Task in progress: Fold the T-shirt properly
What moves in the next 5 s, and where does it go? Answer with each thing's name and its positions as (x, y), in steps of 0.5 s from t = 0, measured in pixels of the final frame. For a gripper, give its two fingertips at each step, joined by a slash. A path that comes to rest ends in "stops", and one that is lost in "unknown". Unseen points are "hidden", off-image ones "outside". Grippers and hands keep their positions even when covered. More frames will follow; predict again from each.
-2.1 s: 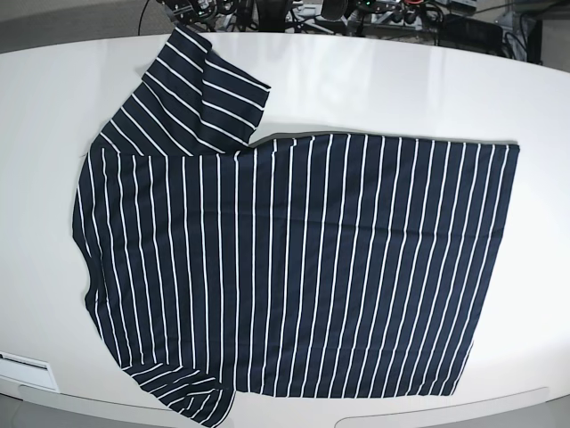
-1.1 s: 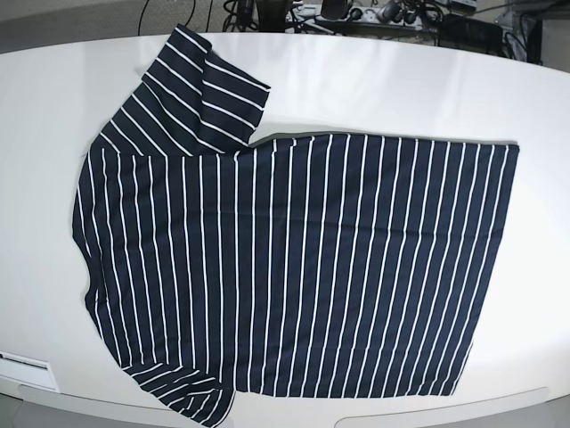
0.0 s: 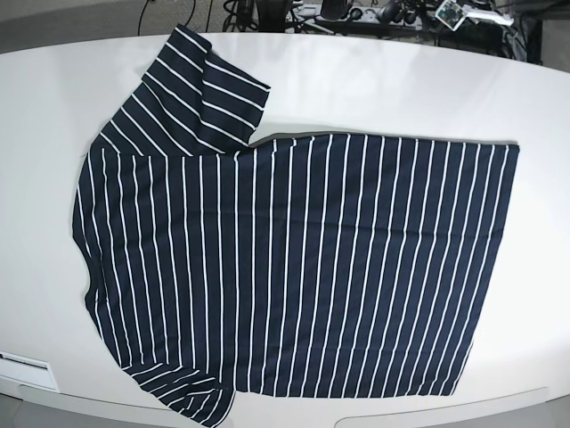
navy T-shirt with white stripes: (278, 248) (278, 248) (278, 248) (278, 248) (278, 248) (277, 248) (276, 249) (274, 249) (270, 248) (266, 247) (254, 226)
robot's left gripper: (459, 46)/(459, 46) (481, 121)/(481, 120) (512, 170)/(507, 142) (515, 170)/(515, 142) (510, 165)/(510, 140) (483, 178)/(482, 163) (471, 190)/(470, 188) (469, 190)/(468, 188) (469, 190)/(468, 188) (462, 186)/(461, 184) (458, 185)/(457, 182)
robot's right gripper: outside (213, 37)/(211, 38) (214, 42)/(213, 43) (224, 38)/(223, 39) (227, 35)/(226, 36) (227, 35)/(226, 36) (260, 25)/(255, 30) (270, 34)/(245, 61) (259, 52)/(245, 66) (208, 81)/(206, 82) (161, 23)/(159, 24)

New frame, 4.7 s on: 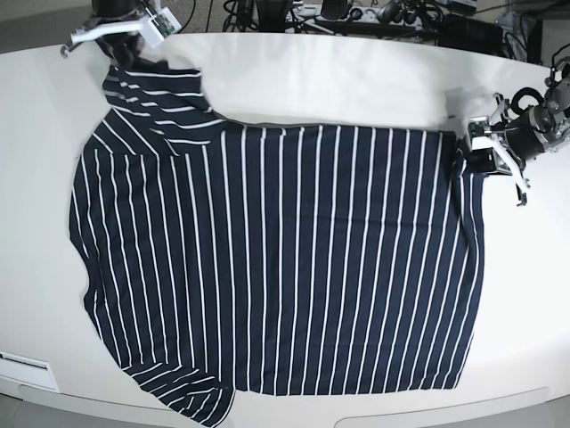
navy T-shirt with white stripes: (265, 246) (251, 220) (247, 226) (245, 255) (245, 266) (244, 268) (244, 270) (244, 272) (244, 274) (246, 276) (248, 279)
robot's left gripper: (460, 190)/(459, 187) (456, 173)/(456, 170) (459, 160)/(459, 157) (474, 251)/(473, 248) (469, 256)/(468, 253) (462, 255)/(461, 253) (462, 255)/(461, 253) (473, 258)/(472, 256) (466, 279)/(465, 277) (514, 319)/(497, 309) (490, 306)/(489, 306)
robot's right gripper: (183, 60)/(182, 61) (156, 6)/(155, 7) (156, 41)/(155, 42) (144, 150)/(142, 151) (151, 196)/(149, 198) (170, 223)/(169, 225) (155, 267)/(154, 268) (160, 280)/(159, 281) (157, 284)/(155, 285) (159, 319)/(140, 333) (160, 296)/(159, 297)

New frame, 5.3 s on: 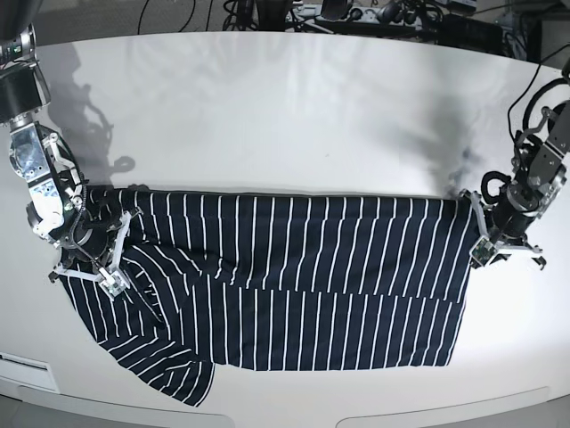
navy T-shirt with white stripes: (249, 281) (250, 280) (250, 278) (248, 265) (248, 237) (248, 209) (237, 194) (221, 187) (216, 175) (222, 155) (223, 150)
robot's left gripper: (479, 289)/(479, 289) (431, 280)/(431, 280) (416, 257)/(415, 257) (417, 244)/(417, 244) (425, 207)/(424, 207) (439, 168)/(439, 168) (421, 156)/(421, 155) (396, 146)/(396, 145) (400, 124)/(400, 124) (421, 96)/(421, 96) (427, 104)/(426, 103)
robot's right gripper: (162, 252)/(161, 253) (152, 243)/(151, 244) (129, 212)/(128, 213) (126, 195)/(125, 196) (126, 154)/(126, 154) (125, 119)/(124, 120) (109, 106)/(108, 106) (85, 112)/(84, 113) (89, 92)/(88, 93) (96, 80)/(95, 80) (112, 59)/(111, 60)

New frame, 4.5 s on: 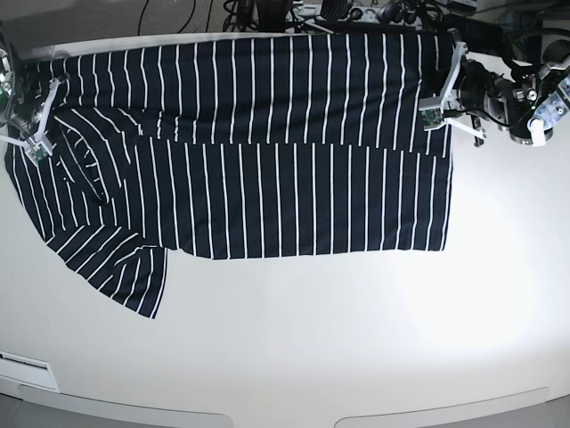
navy T-shirt with white stripes: (222, 155) (223, 150) (223, 150) (227, 152) (233, 154) stops
robot's left gripper: (421, 96)/(421, 96) (427, 104)/(426, 103) (428, 105)/(428, 104) (431, 115)/(431, 114) (449, 116)/(449, 116) (445, 141)/(445, 140) (501, 269)/(501, 269) (471, 255)/(456, 262) (418, 255)/(417, 255) stops
robot's right gripper: (96, 80)/(95, 80) (112, 59)/(111, 60) (112, 60)/(111, 61) (110, 71)/(109, 72) (124, 73)/(123, 74) (104, 114)/(103, 115) (119, 123)/(118, 124) (121, 123)/(120, 124) (128, 135)/(128, 136) (80, 242)/(52, 252) (79, 255)/(65, 247)

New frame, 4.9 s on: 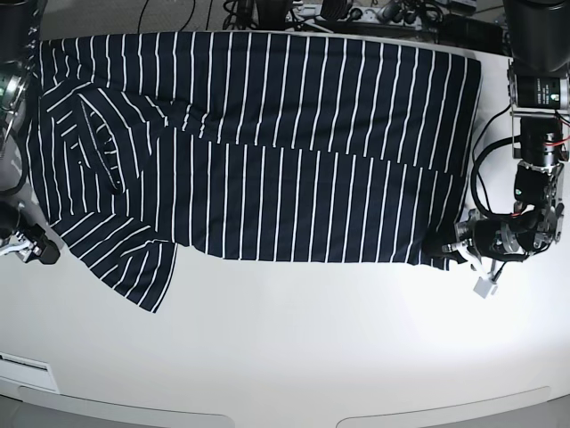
navy T-shirt with white stripes: (236, 152) (238, 155) (240, 157) (241, 151) (241, 141) (240, 131) (239, 119) stops
robot's left gripper: (416, 254)/(416, 255) (416, 255)/(415, 255) (413, 257)/(412, 257) (413, 269)/(412, 269) (438, 266)/(438, 266) (446, 227)/(445, 226) (451, 186)/(450, 185) (452, 178)/(441, 162) stops
robot's right gripper: (72, 257)/(56, 250) (124, 252)/(109, 248) (135, 264)/(134, 265) (123, 221)/(121, 222) (113, 205)/(112, 206) (98, 187)/(97, 188) (99, 165)/(98, 166) (106, 183)/(93, 199) (127, 217)/(106, 229) (143, 206)/(125, 212) (145, 200)/(144, 201)

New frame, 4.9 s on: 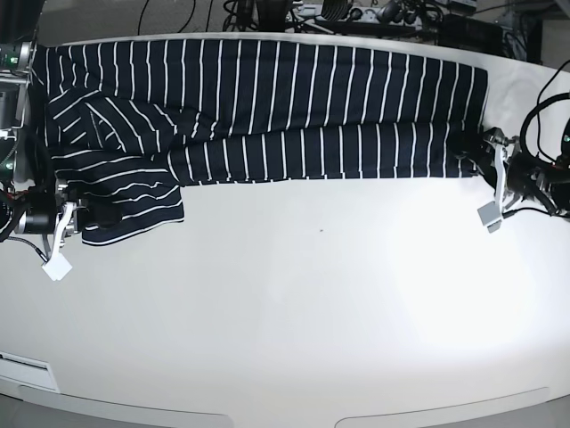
navy T-shirt with white stripes: (240, 119) (245, 115) (248, 114) (248, 113) (248, 113) (248, 113) (248, 113) (250, 122) (250, 129) (248, 133) (245, 139)
robot's left gripper: (453, 178)/(441, 162) (452, 179)/(441, 163) (452, 179)/(441, 163) (452, 179)/(441, 163) (453, 179)/(441, 163) (458, 182)/(446, 166) (455, 191)/(442, 175) (460, 206)/(448, 191) (512, 283)/(498, 272) (511, 274)/(496, 265) (510, 275)/(495, 266)
robot's right gripper: (147, 202)/(146, 203) (166, 145)/(166, 147) (167, 75)/(166, 77) (143, 55)/(142, 57) (124, 70)/(120, 81) (142, 49)/(135, 79) (141, 111)/(138, 117) (142, 120)/(141, 120) (115, 172)/(114, 172) (114, 196)/(113, 196) (167, 143)/(166, 144)

